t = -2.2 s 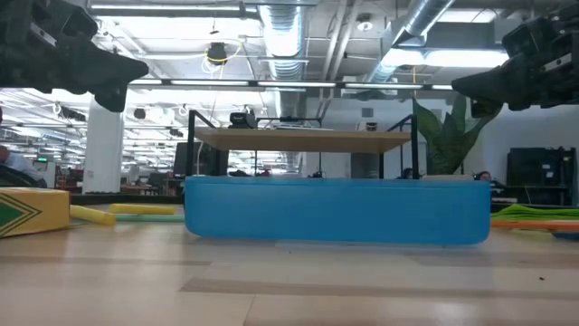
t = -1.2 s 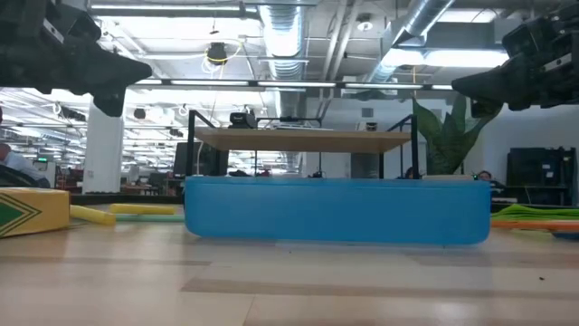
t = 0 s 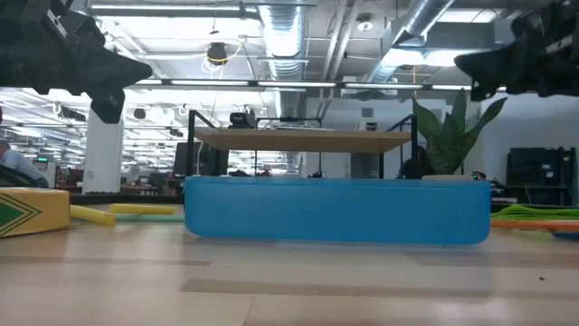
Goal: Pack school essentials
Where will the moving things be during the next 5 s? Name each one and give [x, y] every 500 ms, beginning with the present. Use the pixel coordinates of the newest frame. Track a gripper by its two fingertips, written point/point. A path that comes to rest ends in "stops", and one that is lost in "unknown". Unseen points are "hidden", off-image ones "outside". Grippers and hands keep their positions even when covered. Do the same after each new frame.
robot's right gripper: [456, 56]/[454, 57] [463, 12]/[461, 15] [465, 3]/[463, 6] [439, 21]/[437, 24] [419, 14]/[417, 16] [431, 38]/[430, 41] [455, 56]/[453, 59] [476, 86]/[473, 90] [559, 125]/[542, 138] [527, 138]/[510, 155] [503, 132]/[497, 151]

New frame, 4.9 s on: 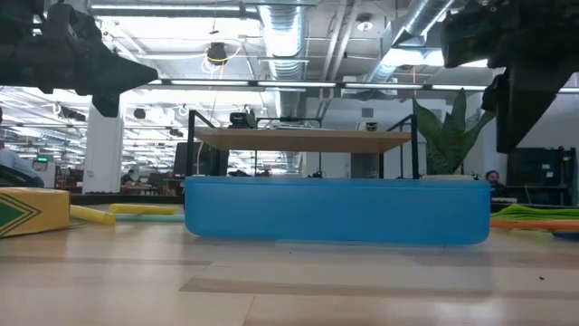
orange pen: [545, 225] [545, 225] [545, 225] [545, 225] [545, 225] [545, 225] [545, 225] [545, 225] [545, 225] [545, 225] [547, 206]
robot's right gripper: [510, 131]/[501, 151] [505, 156]/[503, 171] [508, 157]/[505, 172] [499, 164]/[502, 176] [507, 166]/[511, 180] [511, 179]/[511, 196] [510, 177]/[522, 192] [502, 186]/[515, 199] [516, 231]/[528, 232] [538, 238]/[544, 239] [560, 231]/[561, 232]

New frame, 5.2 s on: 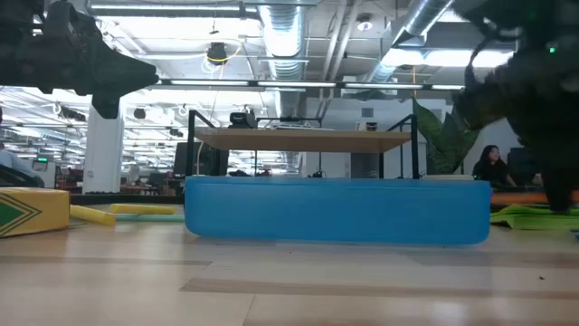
orange pen: [548, 197] [461, 187] [374, 177] [304, 169] hidden hidden hidden hidden hidden hidden hidden
robot's right gripper: [553, 203]/[554, 203] [433, 120]/[433, 122] [322, 125]/[322, 126] [306, 184]/[305, 184] [303, 180]/[302, 181] [286, 171]/[287, 176] [298, 150]/[297, 158] [292, 107]/[291, 119] [296, 102]/[293, 117] [333, 26]/[326, 49] [332, 28]/[326, 50]

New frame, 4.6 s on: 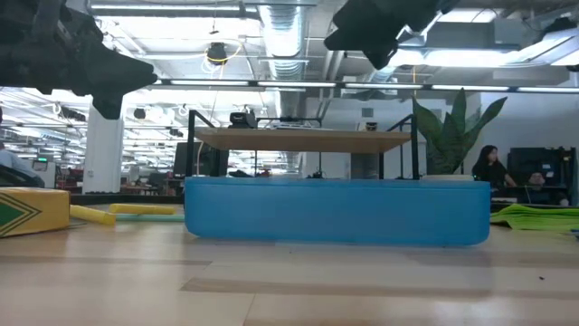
robot's left gripper: [154, 79]/[151, 73] [154, 79]/[152, 73] [155, 79]/[152, 74] [155, 79]/[152, 73] [154, 79]/[151, 73] [154, 79]/[151, 73] [146, 64]/[141, 58] [139, 97]/[129, 90] [121, 132]/[106, 120] [85, 169]/[71, 163] [61, 202]/[41, 201]

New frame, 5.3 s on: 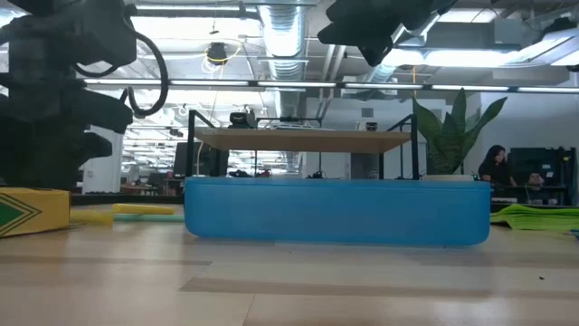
yellow marker: [80, 216] [80, 216] [80, 216] [79, 215] [74, 192] [136, 149] [240, 132] [299, 149] hidden hidden hidden
robot's left gripper: [56, 211]/[36, 212] [36, 211]/[15, 212] [34, 217]/[13, 219] [6, 220]/[4, 220] outside [93, 129]/[93, 129] [209, 145]/[209, 145] [254, 178]/[249, 176] [230, 144]/[217, 140] [175, 148]/[172, 145] [165, 163]/[170, 160]
robot's right gripper: [330, 15]/[323, 38] [330, 15]/[323, 38] [330, 15]/[323, 38] [330, 16]/[323, 39] [330, 16]/[323, 39] [329, 13]/[322, 36] outside/[356, 9] outside/[367, 4] outside/[368, 3] outside/[364, 8] outside/[362, 9]

